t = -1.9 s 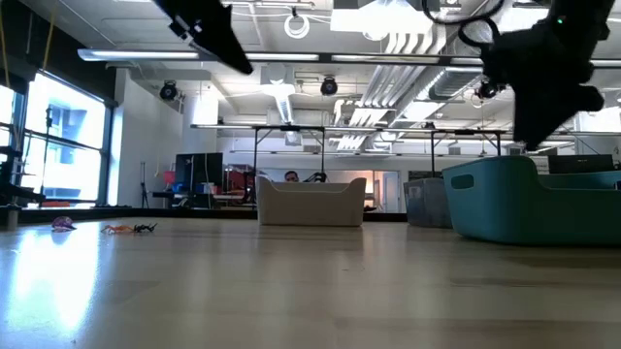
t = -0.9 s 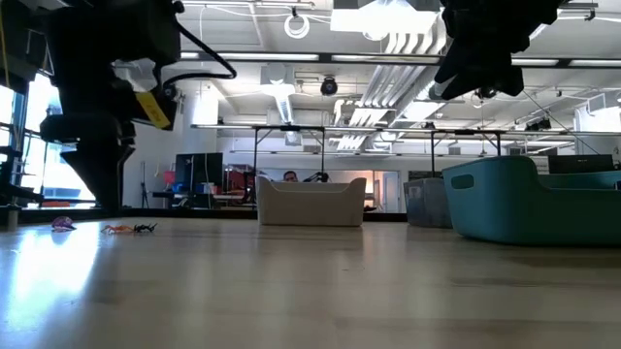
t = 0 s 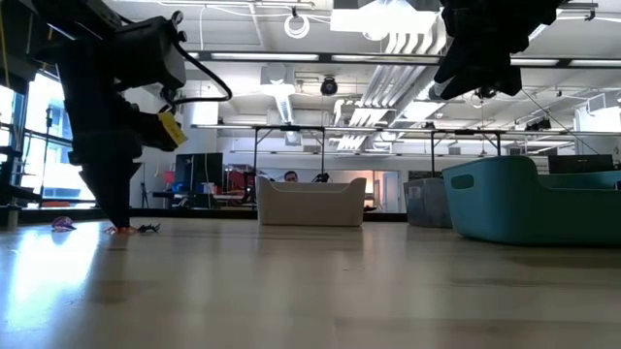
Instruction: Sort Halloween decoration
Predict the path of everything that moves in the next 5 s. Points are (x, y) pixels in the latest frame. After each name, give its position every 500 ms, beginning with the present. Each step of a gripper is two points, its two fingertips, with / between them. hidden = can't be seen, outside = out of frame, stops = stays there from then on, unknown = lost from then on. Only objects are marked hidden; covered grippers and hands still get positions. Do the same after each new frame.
orange toy spider: (120, 230) (117, 230) (113, 230) (113, 230) (114, 228) (119, 221) (125, 214) (129, 208) hidden hidden hidden
robot's left gripper: (116, 232)/(116, 234) (111, 235)/(111, 235) (132, 208)/(132, 208) (108, 201)/(108, 201) (116, 204)/(114, 205) (104, 238)/(99, 246) (107, 230)/(107, 230) (122, 195)/(122, 195) (243, 2)/(243, 2) outside outside
robot's right gripper: (436, 83)/(442, 98) (436, 84)/(442, 98) (432, 88)/(439, 101) (434, 90)/(440, 103) (433, 90)/(439, 103) (433, 90)/(439, 103) (433, 90)/(439, 103) (433, 90)/(439, 103) (368, 44)/(370, 57) outside/(316, 6) outside

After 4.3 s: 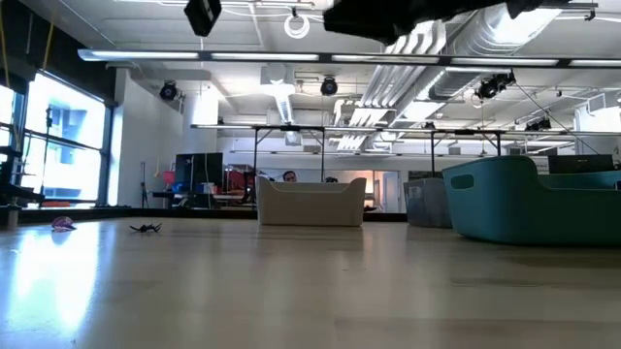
robot's left gripper: outside outside outside outside outside outside outside outside outside (275, 16)/outside (274, 20)/outside
robot's right gripper: (325, 19)/(326, 28) outside outside outside outside outside outside outside outside (475, 108)/(475, 108) (561, 189)/(561, 189)

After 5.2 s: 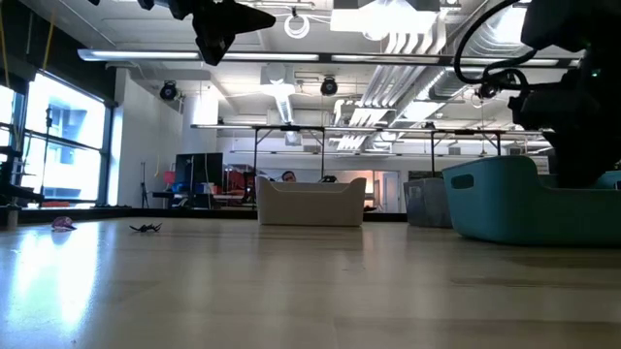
black toy spider: (146, 228) (146, 228) (146, 228) (146, 228) (139, 228) (132, 228) (132, 228) (132, 228) (132, 228) (129, 226) (130, 218)
robot's left gripper: (274, 20)/outside (271, 26)/outside (149, 161)/(151, 153) (158, 191)/(152, 195) (155, 229)/(147, 238) (149, 236)/(148, 236) (168, 219)/(168, 219) (134, 191)/(132, 193) (135, 209)/(128, 215) (135, 232)/(125, 241) (124, 236)/(123, 236)
robot's right gripper: (562, 203)/(562, 203) (560, 198)/(572, 203) (471, 77)/(477, 90) (429, 43)/(432, 56) (425, 58)/(428, 69) (424, 59)/(427, 70) stops

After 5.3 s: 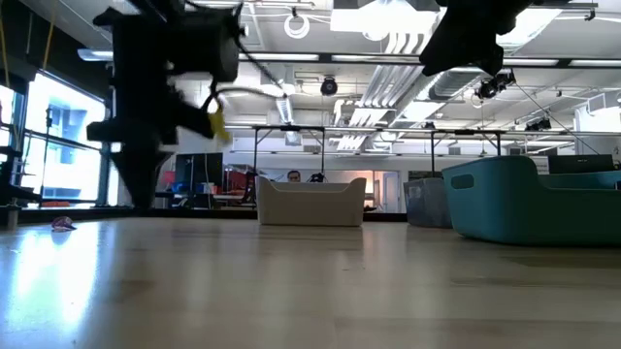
black toy spider: (140, 208) (180, 147) hidden hidden hidden hidden hidden hidden hidden hidden hidden
robot's left gripper: (144, 210)/(144, 211) (203, 125)/(203, 125) outside outside outside outside outside outside outside outside outside
robot's right gripper: (421, 63)/(424, 73) (418, 66)/(422, 75) (331, 32)/(336, 41) outside outside outside outside outside outside outside (367, 60)/(367, 60)

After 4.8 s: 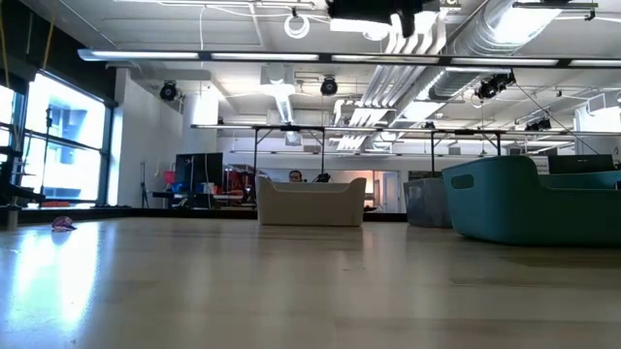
robot's left gripper: outside (291, 4)/outside (277, 30)/(280, 27) (261, 38)/(264, 35) (127, 126)/(130, 127) (47, 206)/(49, 213) (47, 220)/(50, 226) (64, 214)/(65, 219) (73, 218)/(77, 224) (71, 231)/(74, 234) (68, 224)/(68, 224)
robot's right gripper: (327, 10)/(327, 10) (433, 130)/(433, 130) (461, 183)/(461, 183) (458, 193)/(467, 194) (422, 163)/(427, 168) (402, 100)/(406, 111) (391, 88)/(395, 99) stops

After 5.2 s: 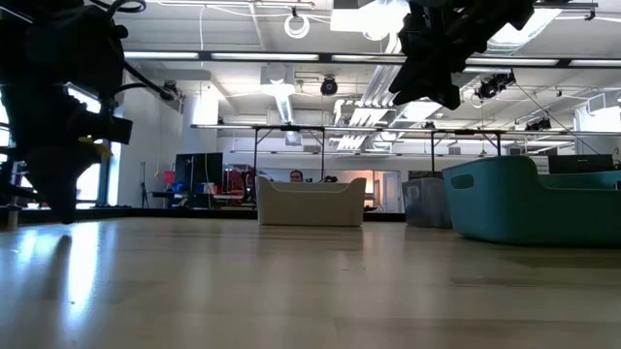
robot's left gripper: (73, 219)/(73, 220) (76, 218)/(76, 218) (61, 223)/(62, 226) (38, 227)/(38, 231) outside outside outside outside outside outside outside
robot's right gripper: (390, 92)/(394, 102) (391, 93)/(394, 103) (391, 93)/(394, 103) (390, 97)/(394, 106) (397, 87)/(400, 99) (396, 91)/(400, 101) (396, 92)/(400, 101) (400, 91)/(403, 101) (403, 124)/(406, 132) stops

